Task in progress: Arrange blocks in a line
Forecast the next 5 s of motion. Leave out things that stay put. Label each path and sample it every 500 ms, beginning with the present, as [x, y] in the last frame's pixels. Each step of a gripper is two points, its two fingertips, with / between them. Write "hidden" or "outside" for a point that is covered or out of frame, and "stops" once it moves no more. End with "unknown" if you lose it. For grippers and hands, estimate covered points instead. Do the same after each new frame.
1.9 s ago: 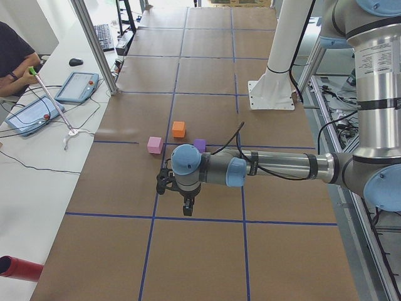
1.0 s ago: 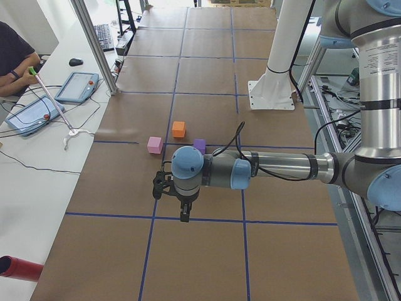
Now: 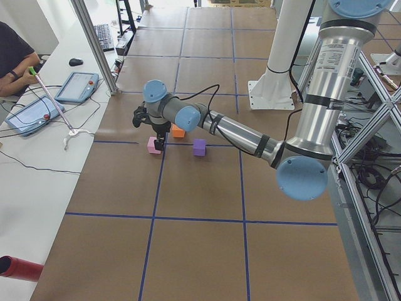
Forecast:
orange cube: [179, 129] [179, 129] [179, 129] [179, 129] [179, 129] [179, 129] [178, 129] [178, 129] [176, 133] [173, 138] [172, 142]
black robot gripper: [159, 150]/[161, 142] [169, 133]/[171, 127] [174, 128]/[175, 122] [174, 130]/[176, 124] [175, 132]/[177, 126] [176, 133]/[177, 128] [176, 134]/[177, 129] [176, 133]/[177, 129] [174, 137]/[175, 133] [172, 142]/[173, 137] [170, 146]/[172, 141]

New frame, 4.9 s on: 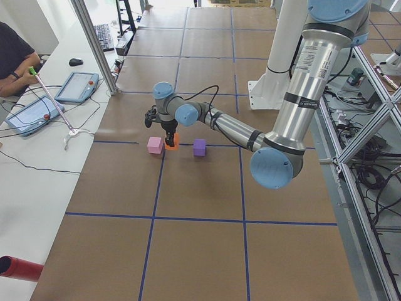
orange cube: [172, 142] [172, 143] [173, 145] [174, 147] [176, 148] stops
black robot gripper: [170, 146]/[172, 141] [170, 148]/[172, 143] [170, 150]/[172, 145] [172, 152]/[174, 147] [173, 152]/[175, 147] [174, 151]/[176, 146] [175, 152]/[177, 146] [174, 153]/[177, 146] [174, 153]/[177, 146] [174, 151]/[176, 144] [174, 149]/[176, 141]

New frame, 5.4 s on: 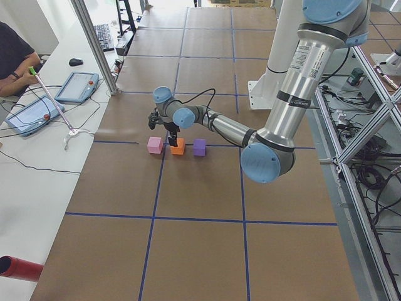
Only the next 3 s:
black robot gripper: [174, 146]/[175, 139] [166, 160]/[169, 152] [159, 174]/[162, 165] [154, 186]/[157, 178] [156, 196]/[159, 187] [157, 205]/[160, 196] [159, 212]/[161, 202]

